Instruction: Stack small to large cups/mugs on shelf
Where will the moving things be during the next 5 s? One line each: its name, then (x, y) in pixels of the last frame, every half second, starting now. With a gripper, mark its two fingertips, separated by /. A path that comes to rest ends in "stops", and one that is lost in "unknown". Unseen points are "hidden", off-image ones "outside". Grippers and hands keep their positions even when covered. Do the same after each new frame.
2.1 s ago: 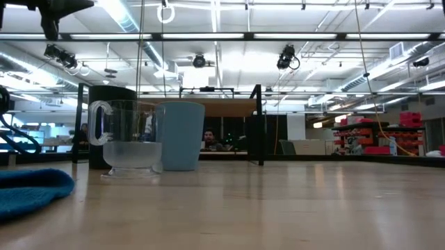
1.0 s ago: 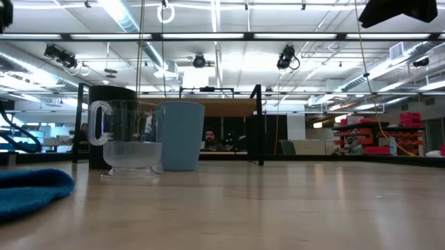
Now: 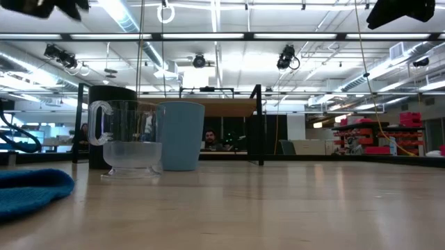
clear mug with handle: (131, 138) (131, 138) (131, 138) (131, 138) (132, 136) (134, 132) (168, 77) (206, 14) (213, 18) (216, 32) (218, 47)
robot's left gripper: (77, 19)/(84, 10) (104, 75)/(111, 70) (110, 93)/(121, 86) (107, 109)/(120, 102) (110, 119)/(122, 114) (118, 117)/(121, 116) (115, 114)/(116, 114) (169, 12)/(169, 11) outside (184, 23)/(184, 23) (199, 45)/(199, 45)

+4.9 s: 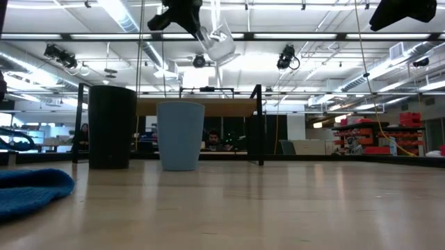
clear mug with handle: (218, 43) (218, 59) (218, 72) (218, 80) (220, 81) (223, 82) (225, 83) (227, 84) stops
robot's left gripper: (200, 41)/(200, 41) (200, 54)/(200, 54) (203, 72)/(203, 72) (202, 76)/(202, 76) (207, 80)/(207, 80) (208, 80)/(210, 79) (213, 78)/(216, 76) (215, 76)/(220, 73) (192, 65)/(196, 63) (204, 73)/(207, 71) (214, 74)/(217, 73)

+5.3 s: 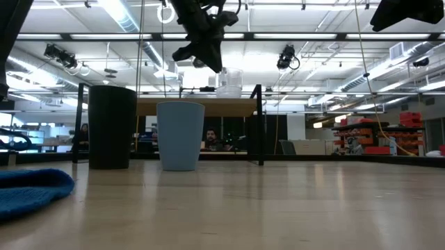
light blue cup: (180, 135) (180, 135) (180, 135) (180, 135) (180, 135) (180, 135) (181, 133) (184, 131) (187, 132) (190, 133) (192, 134)
robot's left gripper: (218, 73)/(221, 71) (220, 72)/(223, 70) (213, 73)/(215, 72) (176, 52)/(178, 51) (179, 66)/(181, 64) (177, 103)/(181, 101) (171, 116)/(176, 114) (175, 115)/(178, 114) (175, 113)/(178, 111) (179, 111)/(182, 109) (183, 111)/(186, 109)

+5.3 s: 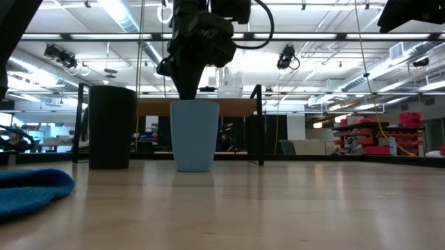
light blue cup: (194, 135) (194, 135) (194, 135) (194, 135) (195, 135) (195, 135) (203, 135) (203, 121) (220, 22) (204, 38) (188, 55)
robot's left gripper: (186, 104)/(189, 102) (188, 101)/(192, 99) (190, 106)/(196, 103) (188, 112)/(194, 110) (190, 117)/(196, 114) (190, 118)/(194, 116) (192, 118)/(193, 118) (192, 105)/(192, 105) (207, 23)/(207, 23) (192, 22)/(192, 22) (167, 32)/(168, 32)

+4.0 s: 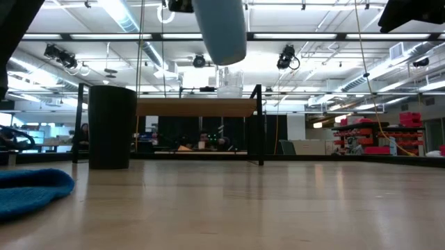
light blue cup: (220, 22) (204, 38) (188, 55) (172, 71) (174, 74) (176, 77) (178, 79) stops
robot's left gripper: (207, 23)/(207, 23) (192, 22)/(192, 22) (167, 32)/(168, 32) (161, 62)/(161, 62) (160, 64)/(161, 64) (163, 71)/(163, 70) (167, 73)/(168, 73) (166, 74)/(169, 73) (166, 74)/(169, 73) (165, 73)/(172, 71) (175, 40)/(182, 35)

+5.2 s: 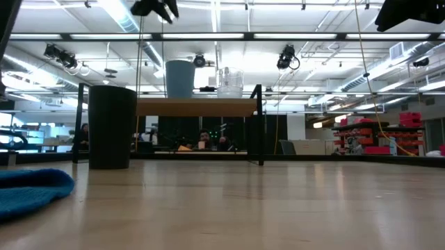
tall black cup: (111, 127) (111, 127) (111, 127) (111, 127) (111, 127) (112, 127) (116, 115) (113, 57) (115, 27) (123, 41) (128, 50)
robot's left gripper: (172, 25)/(178, 19) outside (87, 68)/(91, 65) (87, 85)/(94, 81) (94, 99)/(102, 97) (101, 106)/(108, 105) (104, 106)/(105, 106) (104, 49)/(104, 48) outside (118, 24)/(119, 24) (119, 47)/(120, 47)

